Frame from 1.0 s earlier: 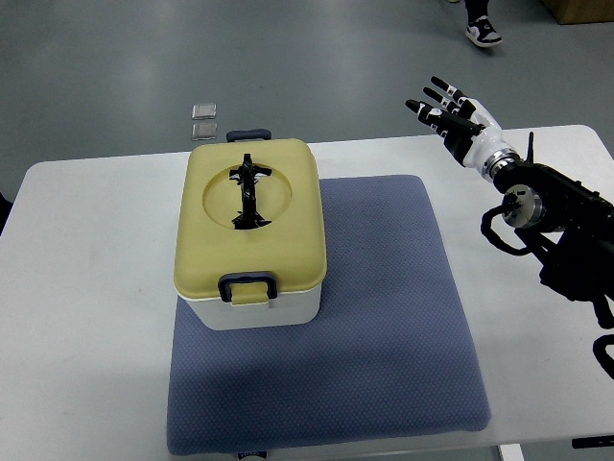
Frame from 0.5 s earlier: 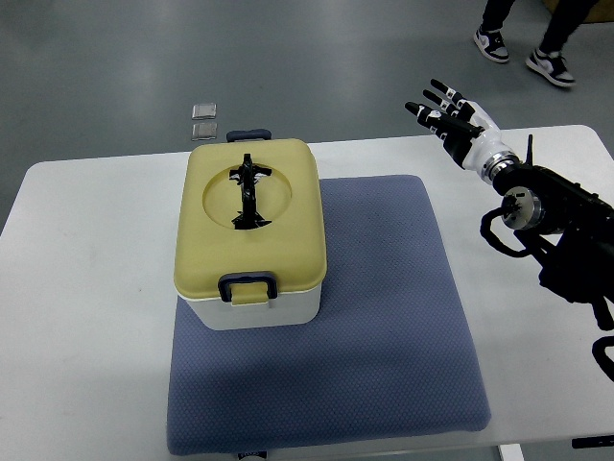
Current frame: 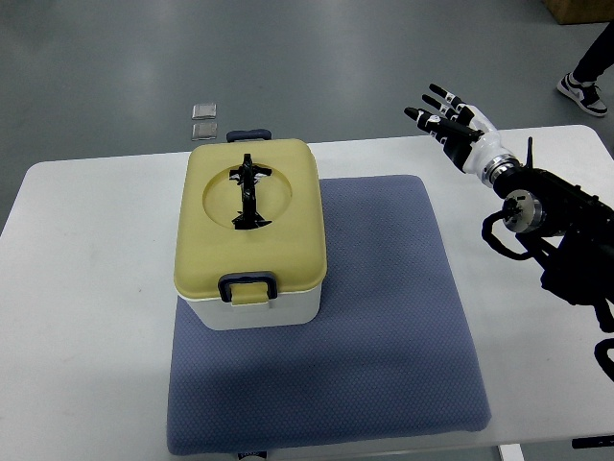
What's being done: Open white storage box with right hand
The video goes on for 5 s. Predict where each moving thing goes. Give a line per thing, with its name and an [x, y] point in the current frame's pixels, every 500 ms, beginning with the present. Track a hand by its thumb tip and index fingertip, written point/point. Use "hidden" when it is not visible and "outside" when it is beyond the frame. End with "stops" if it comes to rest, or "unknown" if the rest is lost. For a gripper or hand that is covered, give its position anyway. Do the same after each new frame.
white and black robot hand: [407, 111]/[424, 98] [398, 104]/[415, 91] [390, 96]/[407, 84] [345, 70]/[348, 23] [286, 117]/[234, 46] [276, 157]/[196, 103] [277, 163]/[191, 126] [277, 166]/[191, 144] [271, 187]/[203, 178] [266, 196]/[216, 197] [262, 188]/[230, 194]

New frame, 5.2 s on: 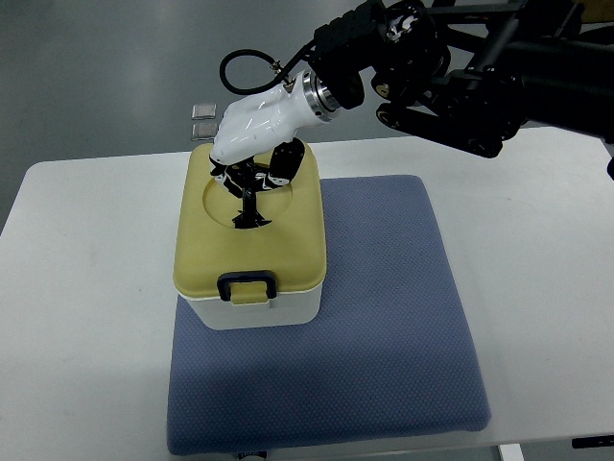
yellow box lid with black handle: [250, 217] [241, 215] [223, 159] [330, 106] [420, 140] [445, 180] [419, 191] [409, 206] [404, 219] stops
white and black robot hand: [260, 184]/[237, 193] [254, 176]/[228, 183] [252, 111]/[222, 106] [352, 62]/[332, 56] [437, 106]/[420, 98] [460, 148]/[443, 142] [440, 162]/[422, 155] [434, 182]/[407, 172] [428, 184]/[392, 161] [418, 116]/[395, 73] [430, 48]/[446, 34]

